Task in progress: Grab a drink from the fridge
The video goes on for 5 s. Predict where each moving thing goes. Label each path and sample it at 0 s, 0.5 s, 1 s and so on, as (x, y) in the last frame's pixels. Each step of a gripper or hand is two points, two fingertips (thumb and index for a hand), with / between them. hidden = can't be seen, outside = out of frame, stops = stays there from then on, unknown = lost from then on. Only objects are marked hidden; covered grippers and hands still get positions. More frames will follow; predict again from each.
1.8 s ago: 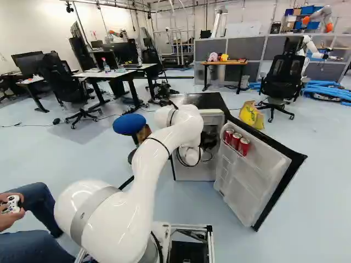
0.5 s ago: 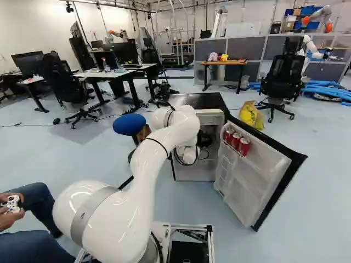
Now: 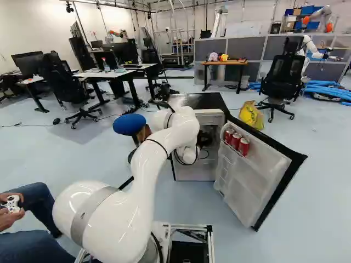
red soda can: hidden hidden hidden (202, 139) (202, 139) (201, 139) (199, 140) (197, 140) (195, 139) (192, 138) (192, 135)
robot gripper: (193, 138)/(211, 139) (197, 138)/(208, 139) (198, 138)/(207, 139) (198, 139)/(207, 140) (197, 139)/(207, 140) (196, 139)/(206, 140) (194, 140)/(205, 141) (192, 140)/(203, 141) (189, 139)/(201, 140) (186, 138)/(199, 139) (185, 135)/(198, 137)

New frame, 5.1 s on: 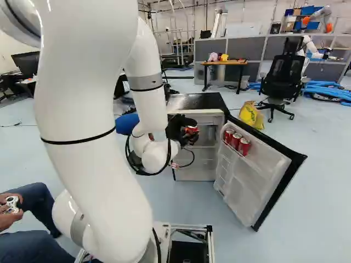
red soda can: (191, 135) (191, 130) (191, 126) (191, 122) (190, 118) (190, 114) (188, 109) (186, 105) (184, 100) (183, 97) (181, 95)
robot gripper: (185, 135)/(198, 136) (185, 130)/(198, 131) (185, 126)/(198, 127) (185, 122)/(197, 123) (184, 118)/(197, 119) (184, 114)/(196, 115) (182, 109)/(195, 111) (180, 105)/(193, 106) (179, 100)/(191, 100) (177, 96)/(189, 96) (176, 93)/(188, 93)

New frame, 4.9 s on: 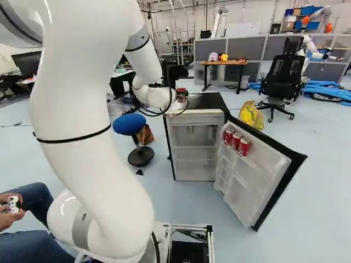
hand on the left: (10, 201)/(21, 202) (10, 201)/(21, 202) (10, 201)/(21, 202) (9, 201)/(21, 202) (9, 201)/(21, 202) (8, 201)/(21, 202) (7, 201)/(21, 202) (7, 202)/(21, 202) (5, 202)/(21, 202) (3, 203)/(21, 202) (2, 204)/(21, 202)

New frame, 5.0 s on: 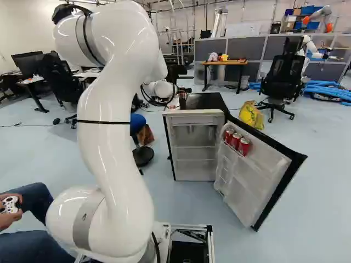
robot gripper: (169, 90)/(191, 91) (171, 92)/(193, 93) (173, 93)/(196, 96) (178, 96)/(201, 100) (184, 99)/(208, 104) (192, 99)/(217, 104) (202, 96)/(228, 101) (212, 94)/(238, 100) (222, 95)/(249, 102) (232, 98)/(259, 105) (239, 101)/(267, 110)

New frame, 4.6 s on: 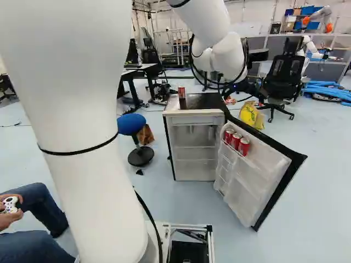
robot gripper: (234, 98)/(261, 106) (240, 102)/(268, 110) (246, 105)/(276, 115) (253, 108)/(284, 120) (254, 114)/(284, 127) (255, 119)/(284, 134) (256, 123)/(283, 139) (256, 125)/(282, 142) (255, 127)/(282, 144) (255, 129)/(282, 146) (253, 132)/(280, 150)

